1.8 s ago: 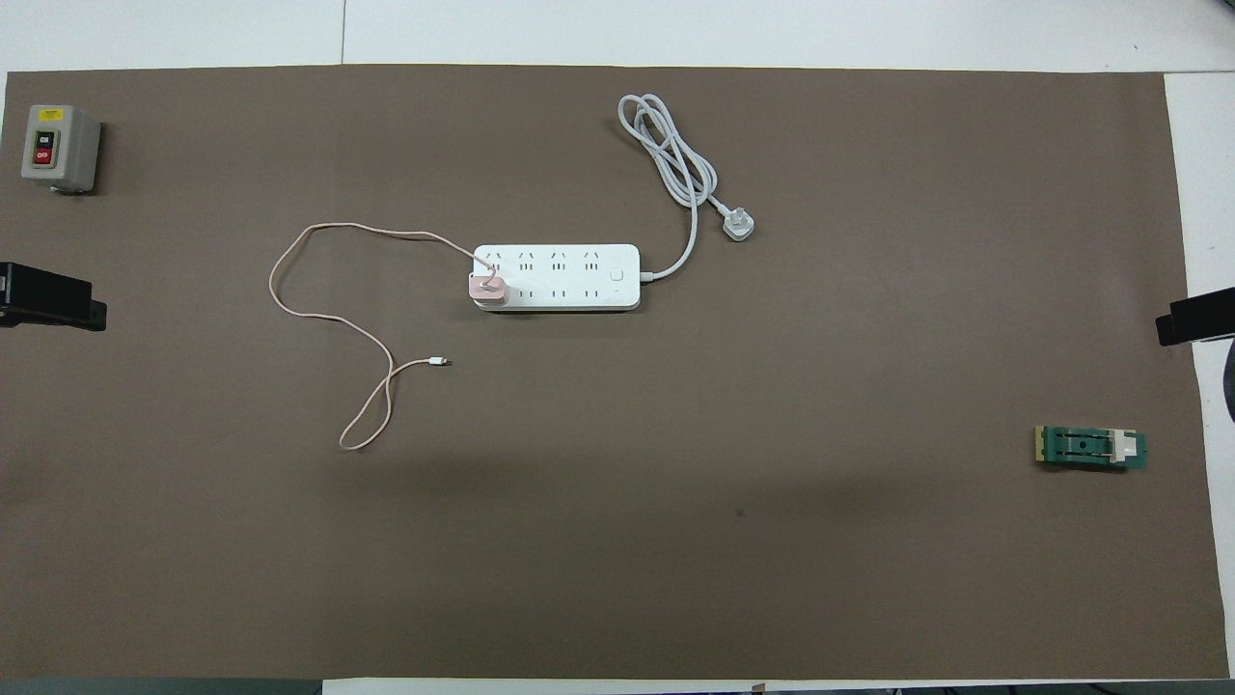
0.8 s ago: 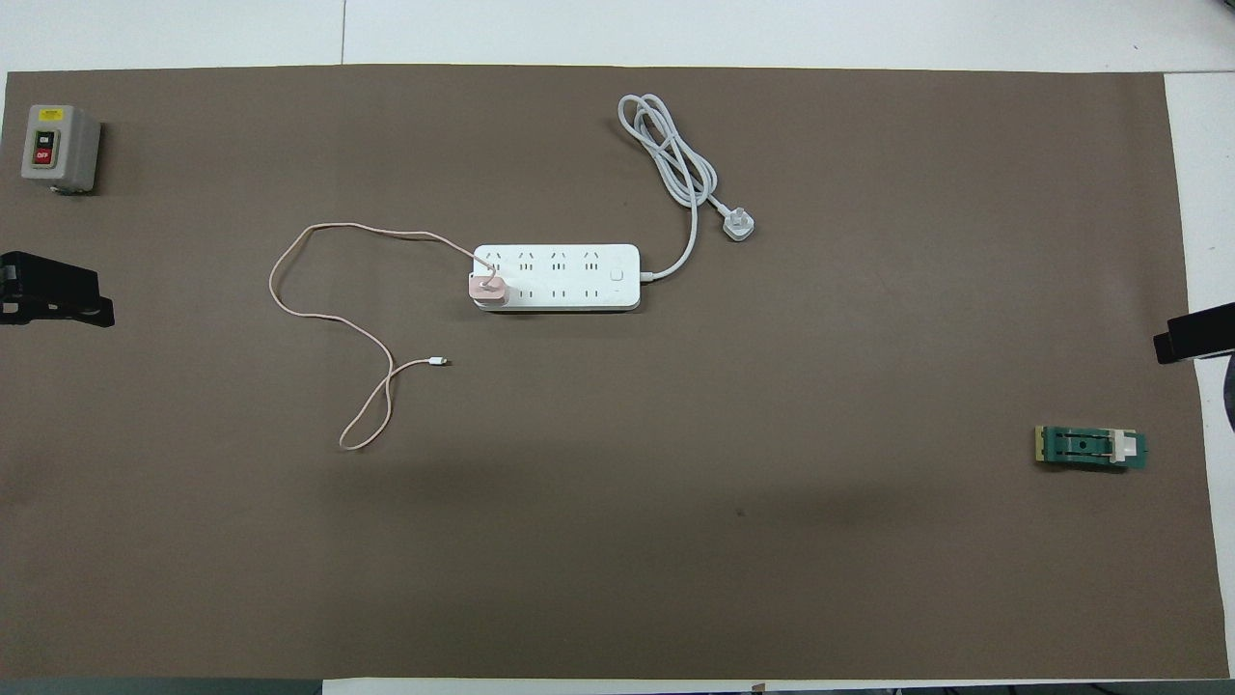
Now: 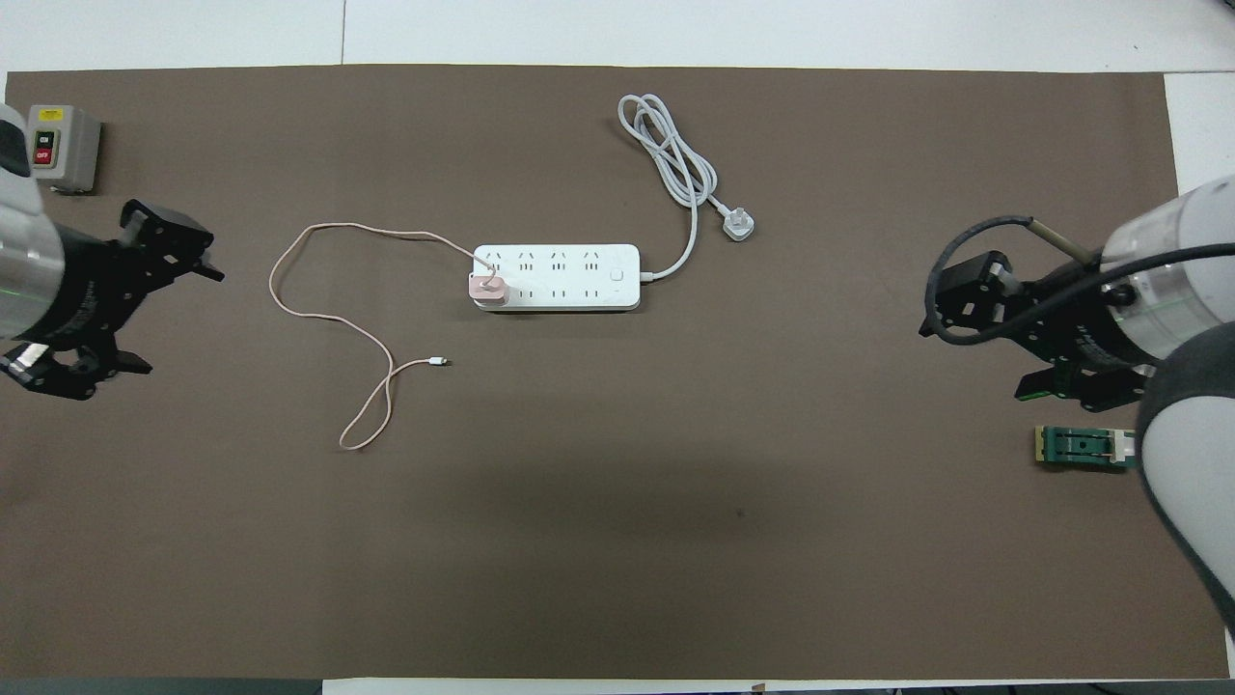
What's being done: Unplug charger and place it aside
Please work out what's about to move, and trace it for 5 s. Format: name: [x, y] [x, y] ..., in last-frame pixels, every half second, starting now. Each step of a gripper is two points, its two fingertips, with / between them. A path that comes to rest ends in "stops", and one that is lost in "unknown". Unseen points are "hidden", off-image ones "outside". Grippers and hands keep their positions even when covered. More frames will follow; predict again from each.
robot's left gripper: [202, 274]/[131, 358] [332, 254]/[304, 344] [409, 246]/[400, 326] [417, 268]/[413, 343] [424, 259]/[423, 330] [446, 252]/[444, 320] [475, 261]/[474, 327] [461, 260]/[460, 327] [441, 260]/[440, 327] [471, 273]/[470, 339] [496, 269]/[497, 337]
robot's right gripper: [1026, 384]/[936, 328] [869, 366]/[818, 287] [751, 332]/[735, 251] [674, 333]/[670, 262] [651, 325]/[649, 256] [649, 322]/[643, 255] [644, 319]/[638, 253] [627, 315]/[618, 250] stops

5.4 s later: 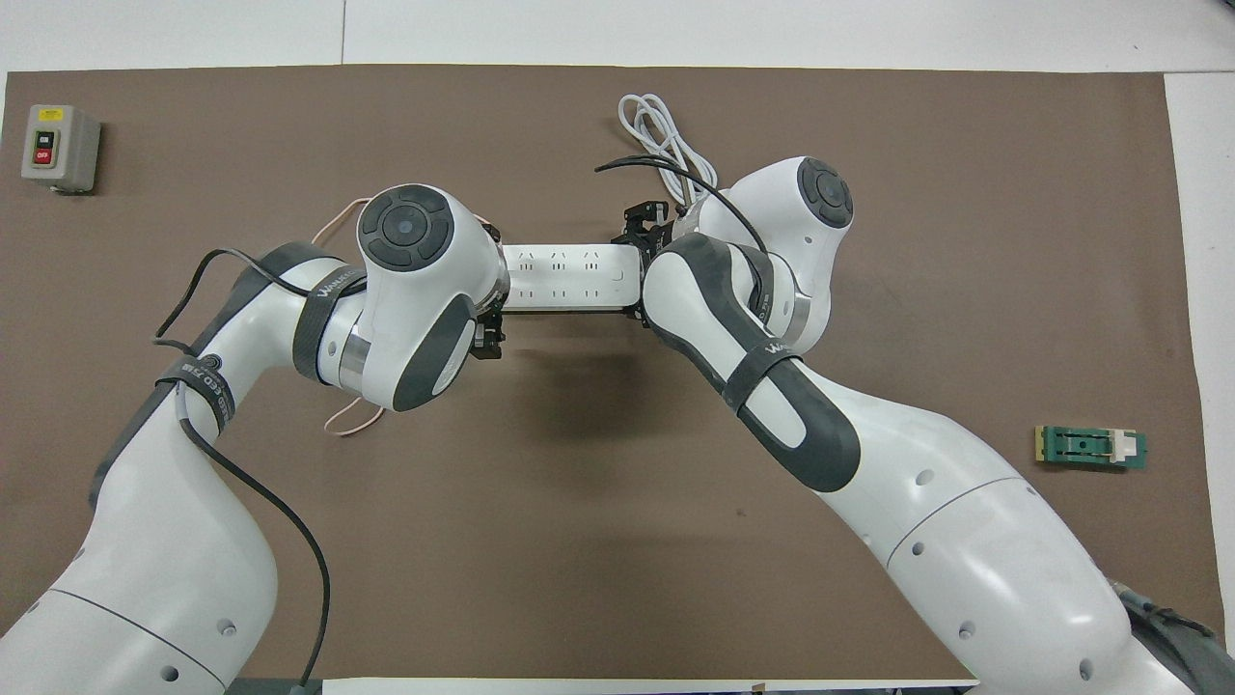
pink charger with cable: hidden hidden hidden hidden hidden hidden [475, 291] [410, 298] [328, 307] [183, 328] [188, 388]
robot's left gripper: [494, 266]/[495, 334] [491, 271]/[493, 335] [490, 276]/[491, 326] [489, 282]/[489, 304] [489, 282]/[489, 304] [488, 281]/[488, 303] [476, 279]/[473, 302] [430, 281]/[415, 302] [341, 302]/[317, 314] [209, 328]/[184, 332] [214, 383]/[193, 386]
robot's right gripper: [629, 306]/[619, 246] [629, 306]/[619, 245] [629, 306]/[619, 245] [630, 306]/[619, 245] [630, 306]/[619, 245] [630, 306]/[619, 245] [630, 306]/[619, 245] [630, 306]/[620, 243] [632, 303]/[621, 238] [634, 290]/[622, 222] [685, 266]/[669, 190]

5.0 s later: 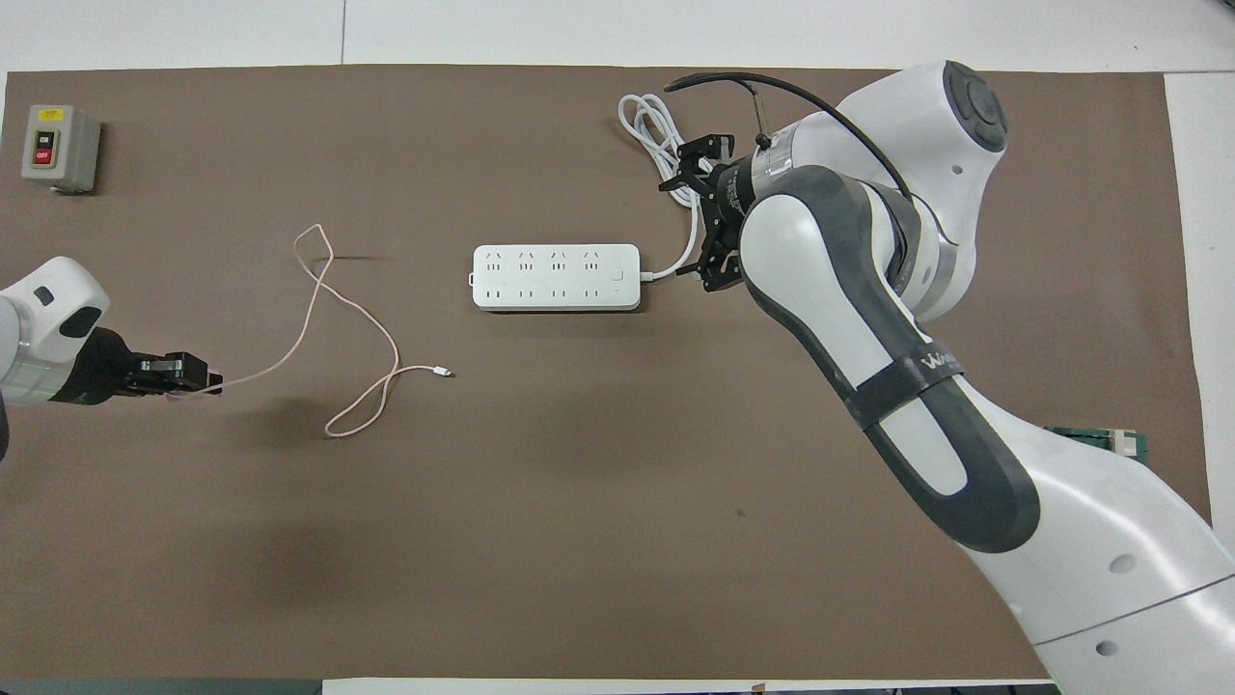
pink charger with cable: [185, 386] [252, 433] [279, 434] [270, 444] [264, 443] stops
robot's left gripper: [211, 381]/[190, 384] [269, 422]/[251, 423] [295, 423]/[278, 424] [303, 423]/[254, 426] [294, 420]/[240, 422] [229, 402]/[169, 398] [173, 362]/[104, 373] [147, 342]/[63, 367] [105, 337]/[1, 367] [63, 304]/outside [60, 299]/outside
robot's right gripper: [682, 267]/[667, 191] [747, 244]/[721, 164] [893, 234]/[832, 174] [1077, 216]/[987, 205] [1226, 278]/[1119, 284] outside/[1173, 351] outside/[1181, 343] outside/[1173, 336] outside/[1161, 336] stops

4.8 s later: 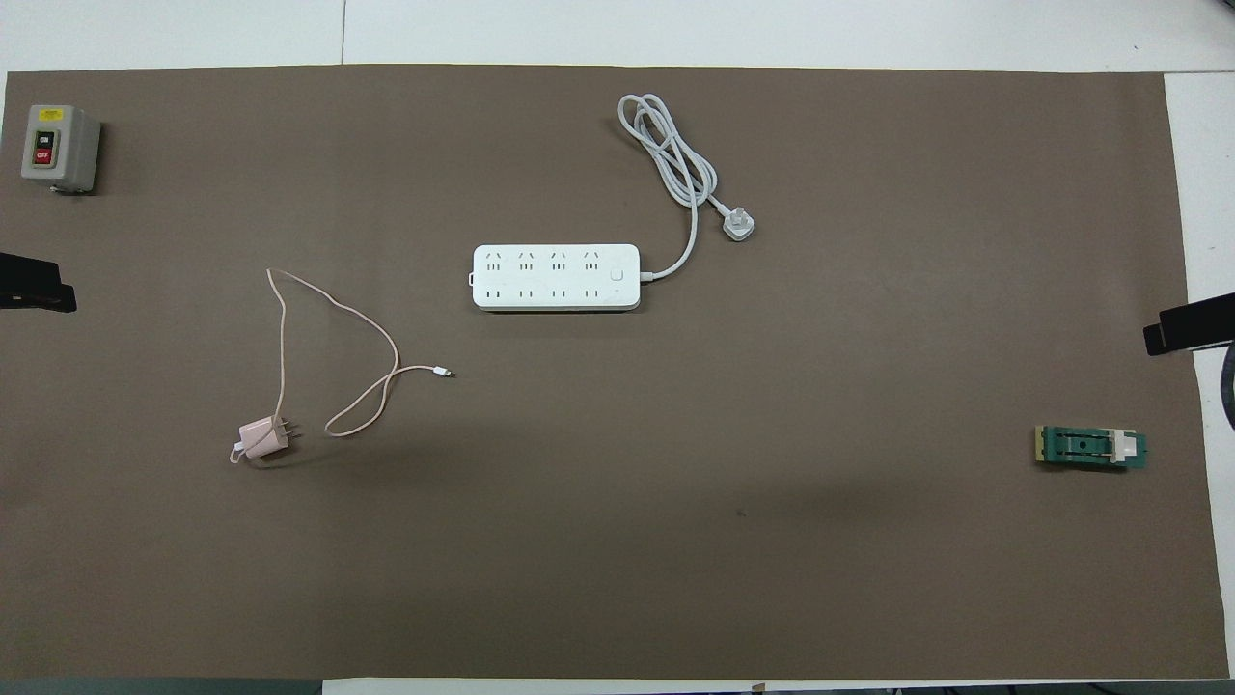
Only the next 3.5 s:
robot's left gripper: [60, 299]/outside [62, 310]/outside [105, 308]/outside [115, 319]/[7, 324] [128, 318]/[24, 323] stops

